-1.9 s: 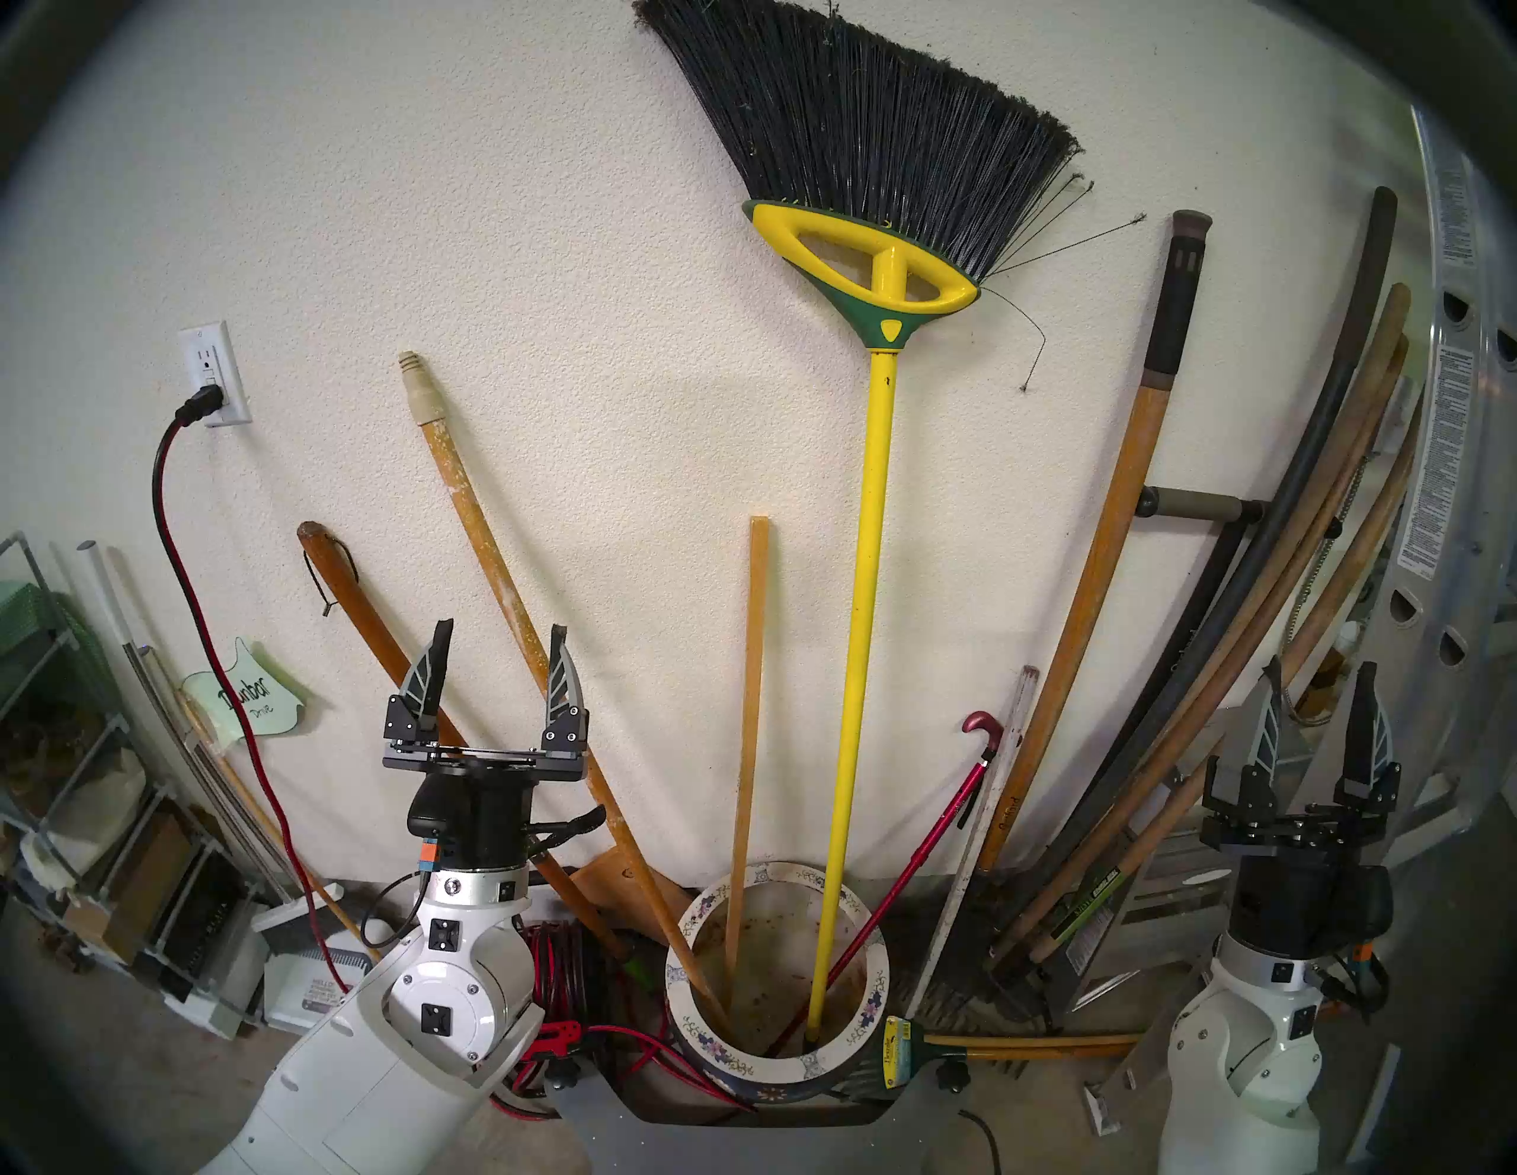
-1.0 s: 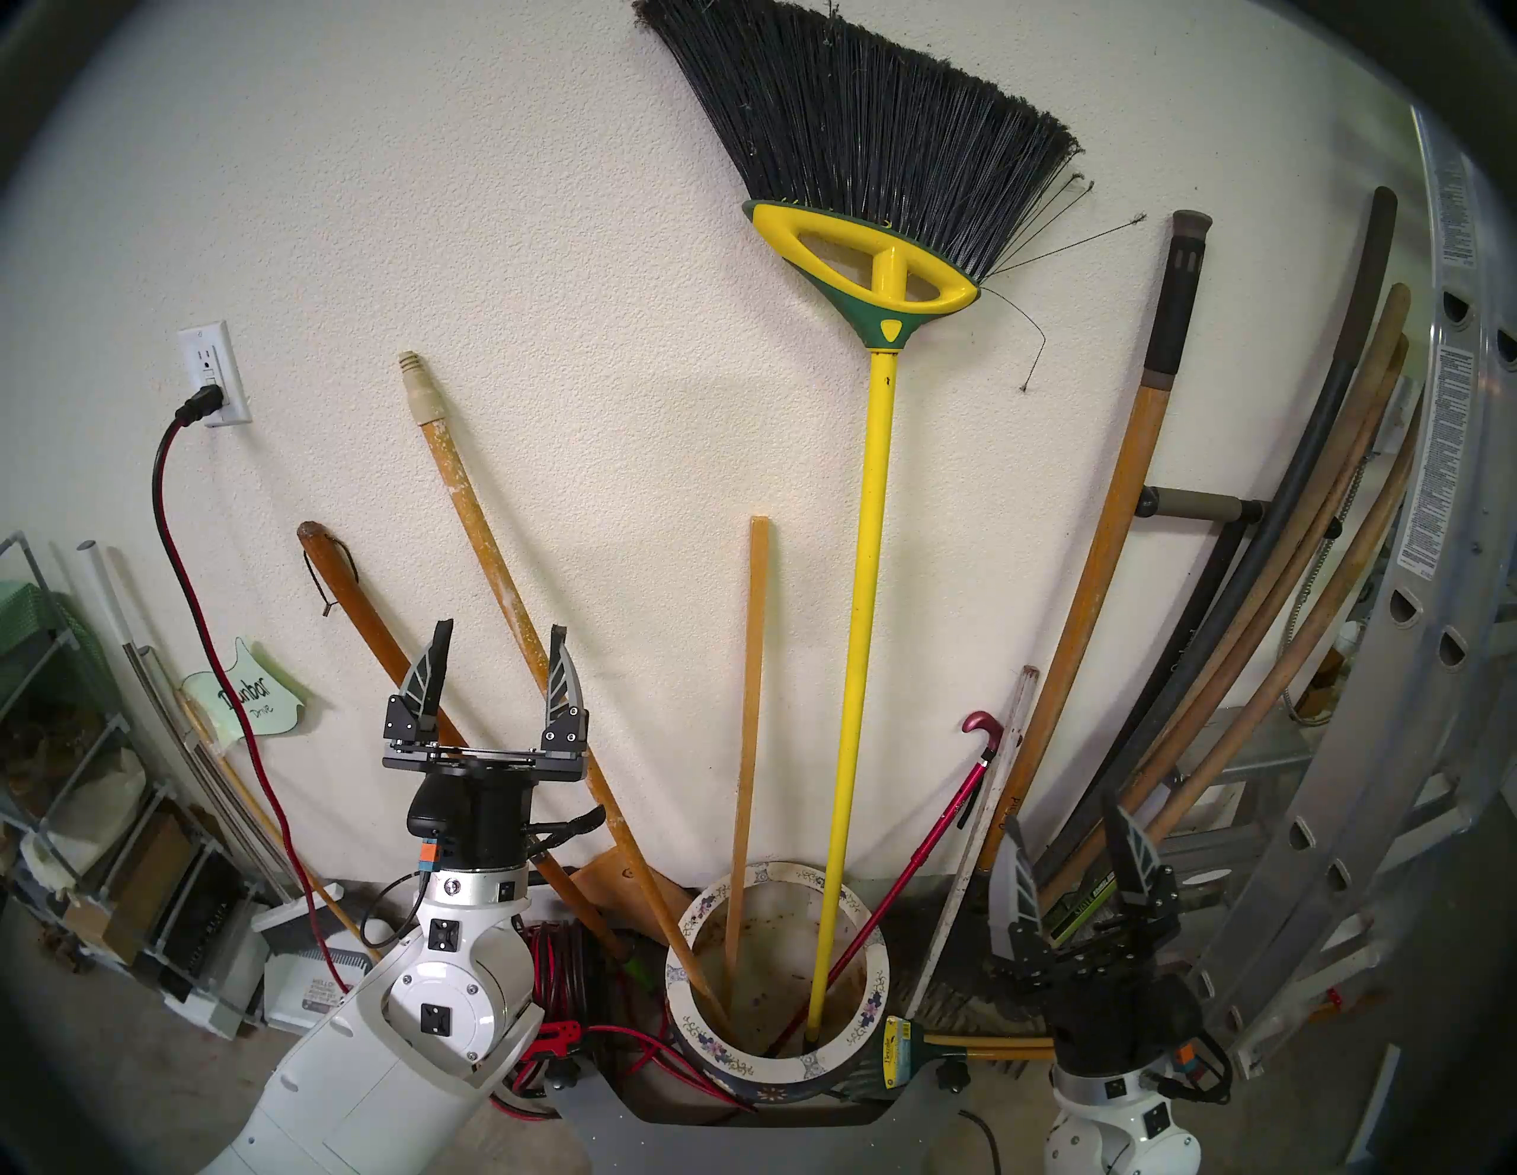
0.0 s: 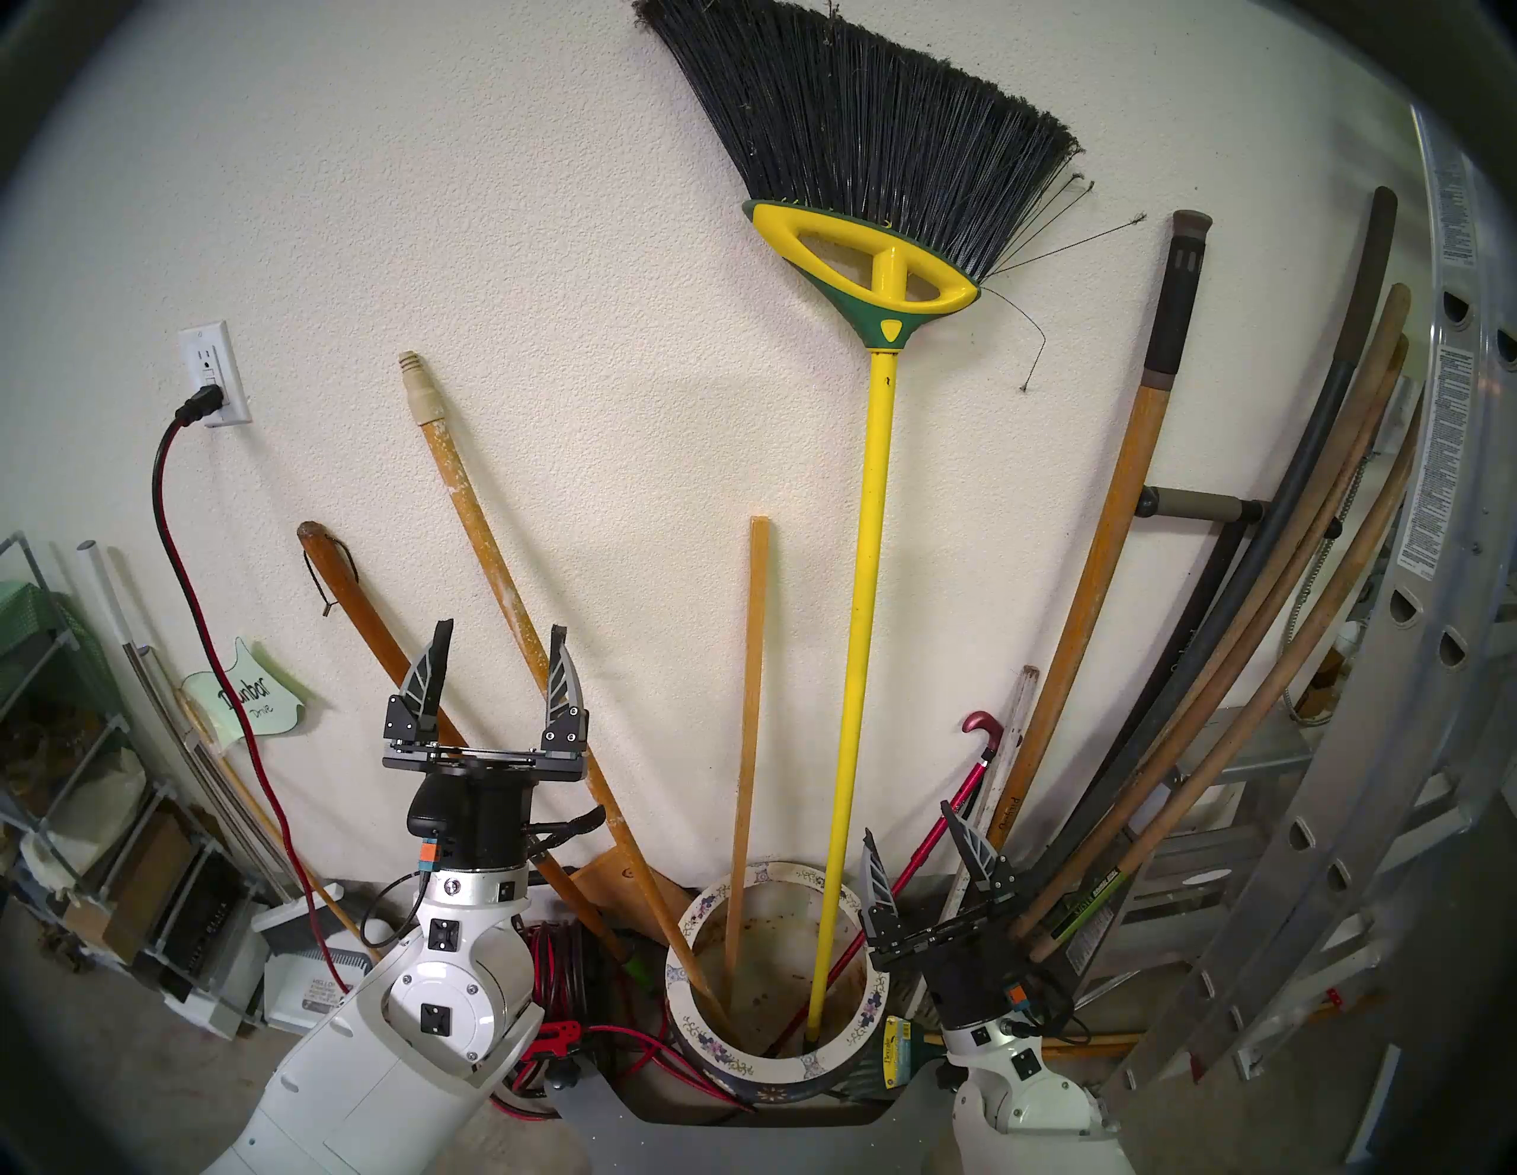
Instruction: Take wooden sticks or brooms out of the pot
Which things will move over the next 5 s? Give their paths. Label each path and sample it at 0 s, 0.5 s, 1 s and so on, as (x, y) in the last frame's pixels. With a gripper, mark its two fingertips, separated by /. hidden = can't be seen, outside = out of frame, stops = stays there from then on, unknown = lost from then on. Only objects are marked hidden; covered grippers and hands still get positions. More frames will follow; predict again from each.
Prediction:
yellow broom with black bristles: (877, 462) (877, 462) (877, 462) (877, 462) (877, 462) (877, 462) (877, 462) (922, 467) (936, 474) (932, 488) (958, 500)
robot's left gripper: (444, 619)/(546, 624) (444, 619)/(545, 623) (444, 619)/(545, 623) (444, 619)/(545, 623) (444, 619)/(545, 624) (444, 619)/(545, 623) (444, 619)/(545, 623) (444, 619)/(545, 623) (444, 619)/(545, 623) (471, 613)/(572, 623) (572, 541)/(678, 575)
robot's right gripper: (939, 808)/(866, 835) (955, 829)/(888, 847) (937, 814)/(873, 836) (896, 736)/(834, 761) (861, 700)/(800, 722) (860, 688)/(800, 705) (874, 685)/(812, 702) (878, 717)/(857, 722) (880, 739)/(867, 742) (868, 775)/(855, 779) (874, 797)/(863, 801)

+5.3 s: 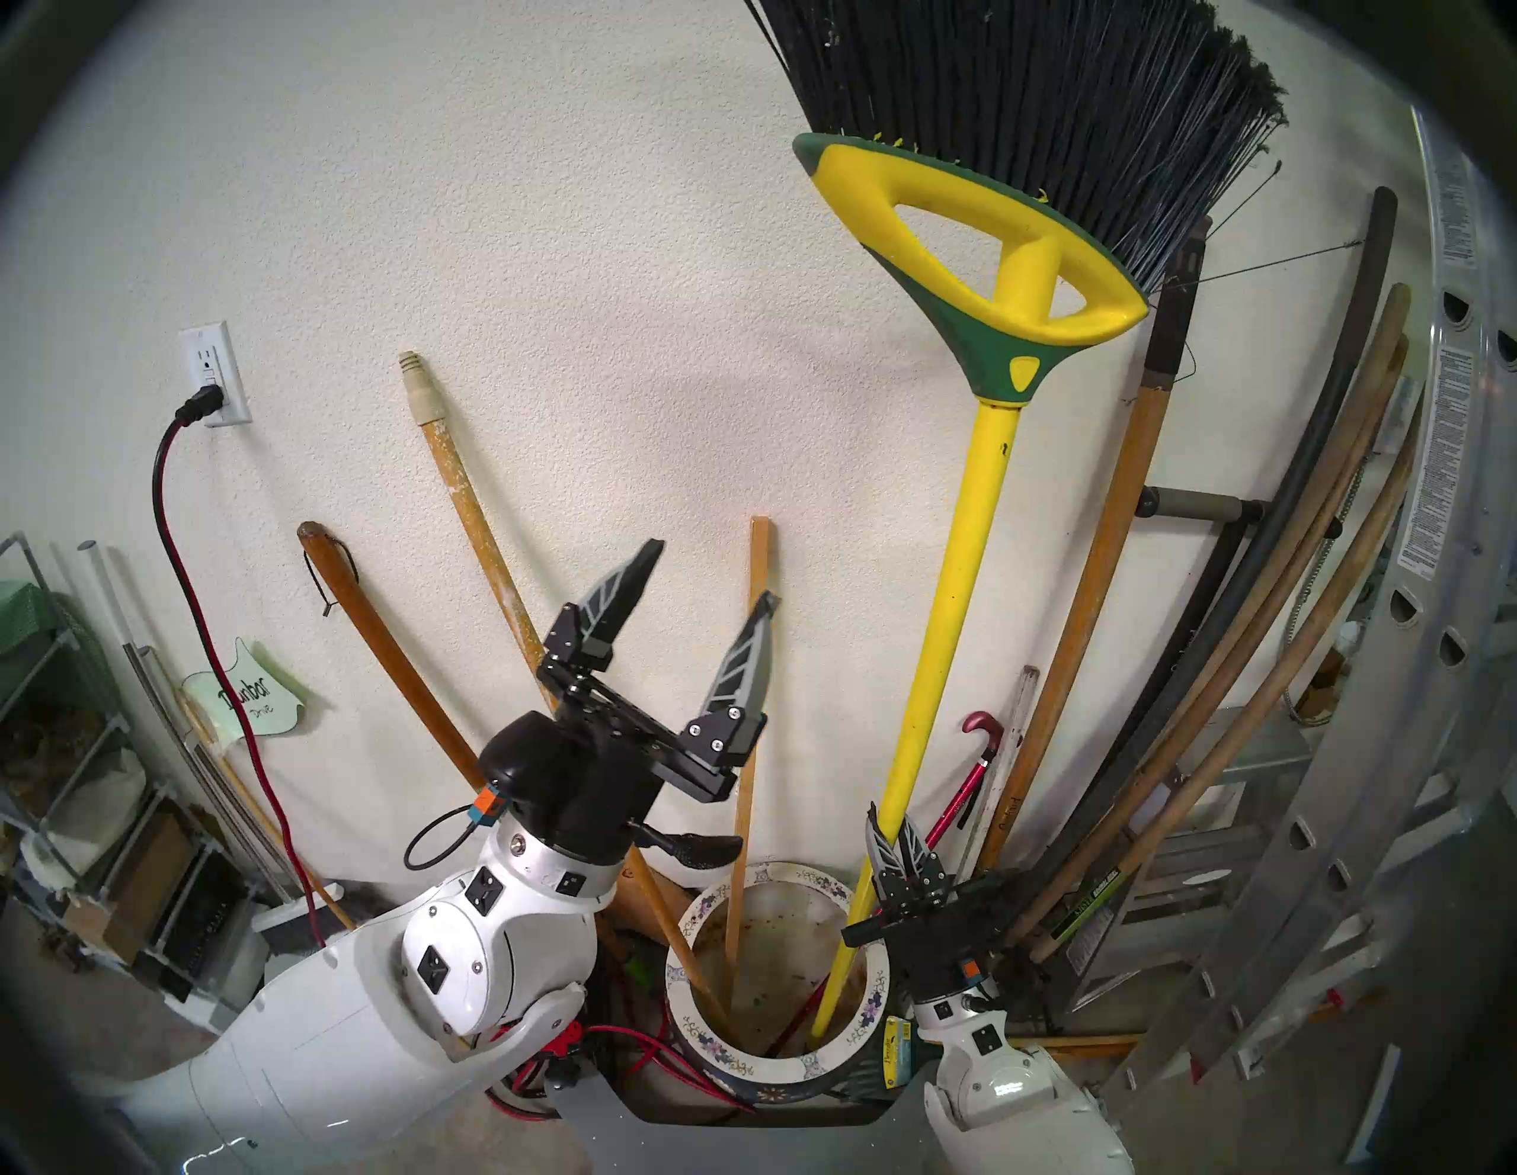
yellow broom with black bristles: (974, 507) (987, 520) (997, 536) (1013, 511) (1023, 422) (1035, 314) (1093, 213) (1146, 179) (1176, 182) (1206, 185) (1206, 238)
robot's left gripper: (654, 538)/(756, 587) (810, 605)/(893, 666) (920, 669)/(986, 729) (985, 703)/(1023, 751) (1008, 666)/(1020, 683) (1037, 478)/(1052, 493) (1110, 321)/(1129, 334) (1200, 234)/(1221, 245) (1230, 197)/(1249, 207) (1242, 226)/(1262, 237) (1240, 325)/(1261, 339)
robot's right gripper: (881, 805)/(869, 809) (882, 819)/(870, 824) (879, 839)/(867, 844) (889, 850)/(877, 854) (900, 825)/(888, 829) (932, 706)/(918, 710) (978, 606)/(964, 608) (1043, 530)/(1028, 530) (1105, 488)/(1091, 488) (1142, 519)/(1128, 519) (1120, 603)/(1107, 604)

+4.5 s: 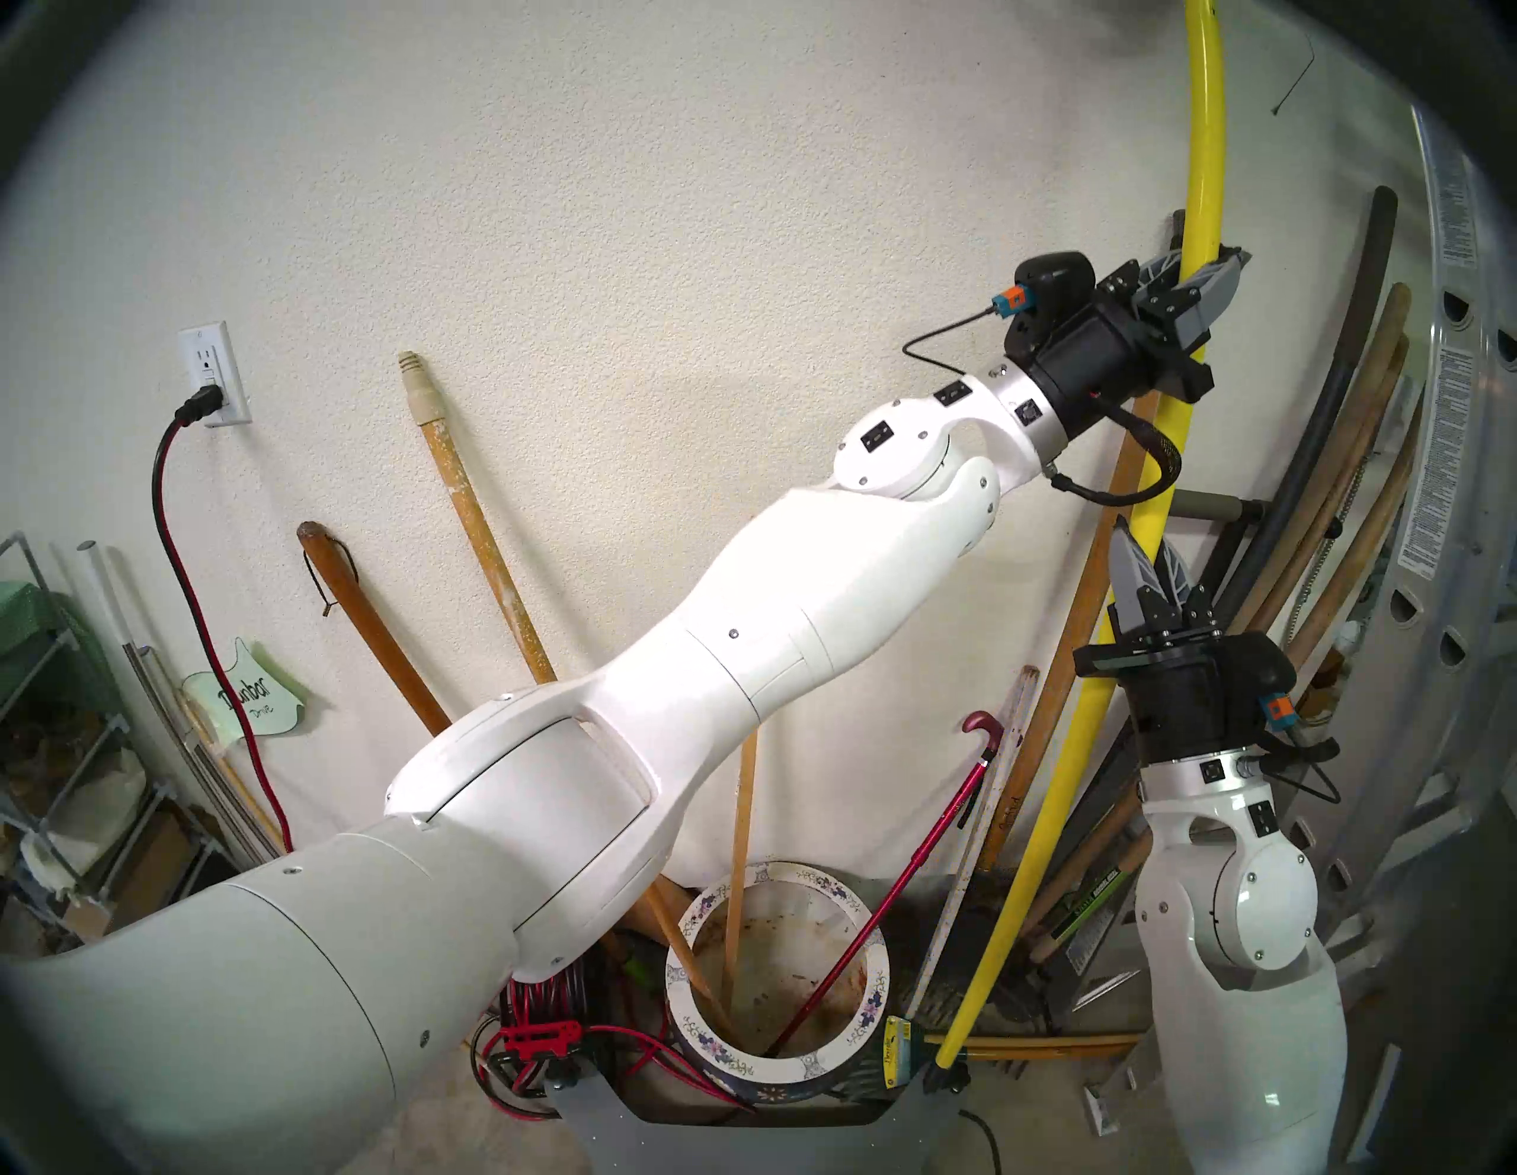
yellow broom with black bristles: (1206, 185) (1206, 238) (1206, 291) (1182, 339) (1141, 383) (1101, 427) (1099, 417) (1096, 414) (1118, 460) (1099, 470) (1068, 469)
robot's left gripper: (1242, 226)/(1262, 237) (1240, 325)/(1261, 339) (1235, 403)/(1255, 417) (1183, 454)/(1201, 467) (1141, 495)/(1158, 507) (1121, 523)/(1137, 537) (1110, 516)/(1127, 532) (1087, 516)/(1104, 534) (1113, 577)/(1126, 598) (1076, 575)/(1089, 593) (1057, 559)/(1071, 575)
robot's right gripper: (1142, 519)/(1128, 519) (1120, 603)/(1107, 604) (1096, 654)/(1083, 656) (1070, 690)/(1057, 691) (1072, 721)/(1060, 722) (1050, 741)/(1038, 743) (1008, 723)/(996, 725) (993, 708)/(981, 710) (998, 722)/(987, 724) (983, 724)/(972, 726) (978, 712)/(967, 714)

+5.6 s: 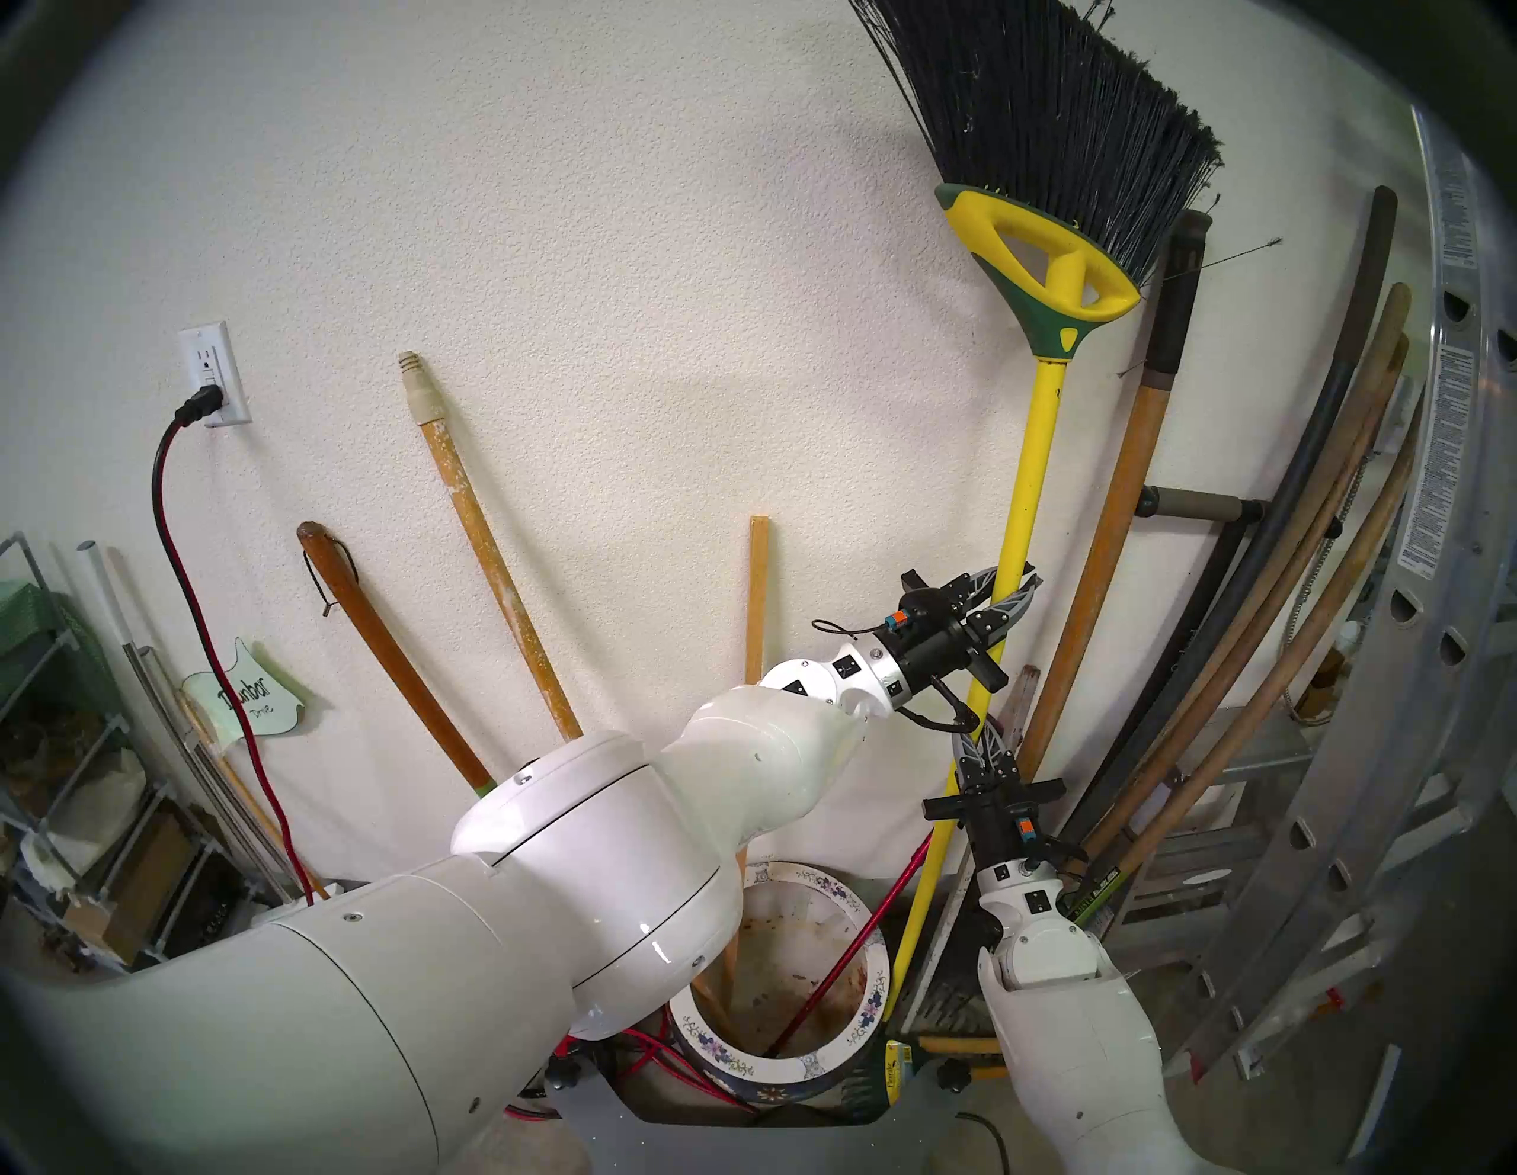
yellow broom with black bristles: (1031, 467) (1013, 469) (995, 470) (986, 471) (994, 471) (1003, 471) (1014, 471) (1026, 471) (1030, 471) (1035, 472) (1046, 473)
robot's left gripper: (1038, 564)/(1052, 577) (1019, 571)/(1033, 584) (1006, 564)/(1020, 574) (992, 558)/(1005, 567) (988, 556)/(1000, 564) (936, 584)/(989, 622) (909, 595)/(962, 631) (895, 531)/(958, 558) (872, 485)/(940, 506) (831, 401)/(904, 418) (809, 364)/(887, 387)
robot's right gripper: (970, 712)/(959, 714) (960, 716)/(950, 717) (954, 707)/(945, 709) (946, 699)/(936, 701) (944, 694)/(934, 696) (979, 686)/(970, 687) (992, 685)/(983, 686) (988, 686)/(978, 687) (987, 686)/(978, 686) (997, 687)/(987, 688) (1044, 692)/(982, 693)

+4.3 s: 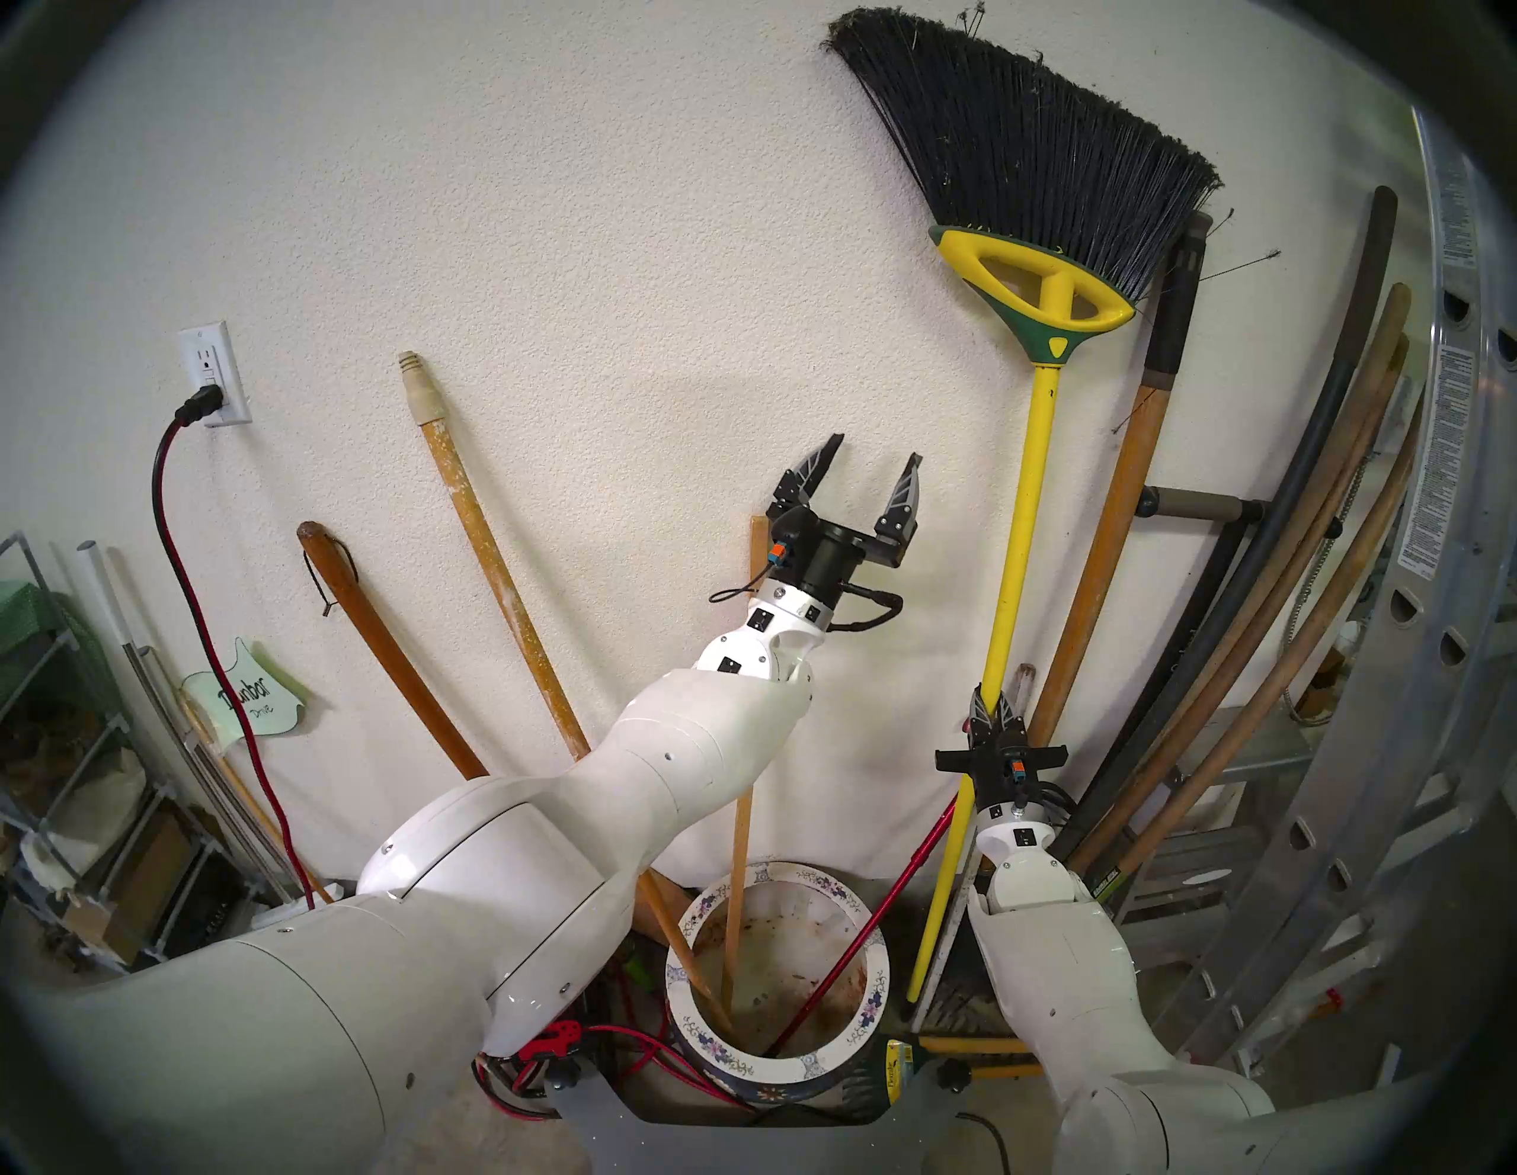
yellow broom with black bristles: (1031, 471) (1042, 473) (1052, 474) (1097, 479) (1114, 483) (1079, 479) (1045, 474) (1024, 472) stops
robot's left gripper: (849, 429)/(920, 447) (816, 377)/(892, 397) (797, 351)/(879, 379) (775, 349)/(866, 387) (727, 354)/(832, 398) (653, 360)/(776, 403) (603, 414)/(732, 444) (593, 438)/(726, 456) (588, 445)/(724, 458) (580, 451)/(718, 461) (585, 459)/(720, 470)
robot's right gripper: (990, 686)/(980, 686) (1028, 689)/(986, 690) (1053, 694)/(990, 695) (1063, 698)/(998, 700) (1035, 713)/(1027, 714) (1000, 705)/(992, 707) (985, 692)/(977, 694) (984, 690)/(976, 692) (992, 695)/(976, 698) (1009, 715)/(956, 725) (1031, 716)/(967, 722)

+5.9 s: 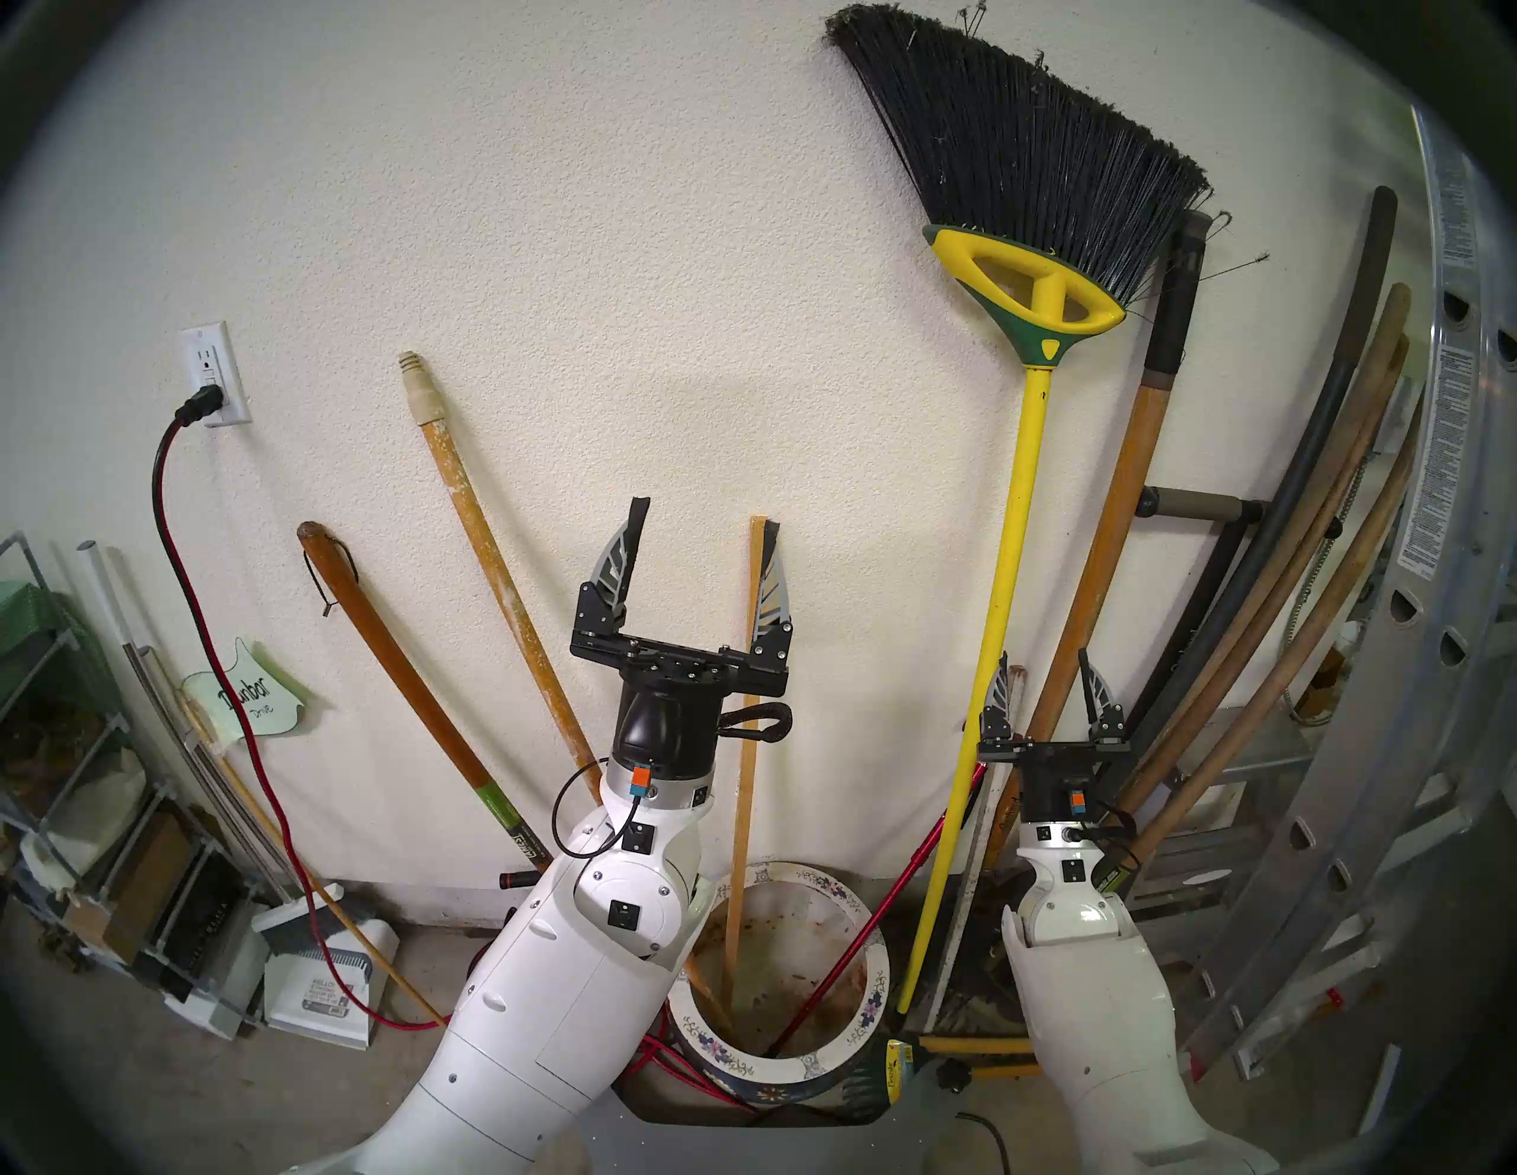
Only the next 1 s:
robot's left gripper: (640, 496)/(761, 518) (601, 502)/(715, 523) (517, 477)/(639, 494)
robot's right gripper: (1076, 657)/(1003, 659) (1122, 603)/(1040, 604) (1254, 567)/(1161, 560)

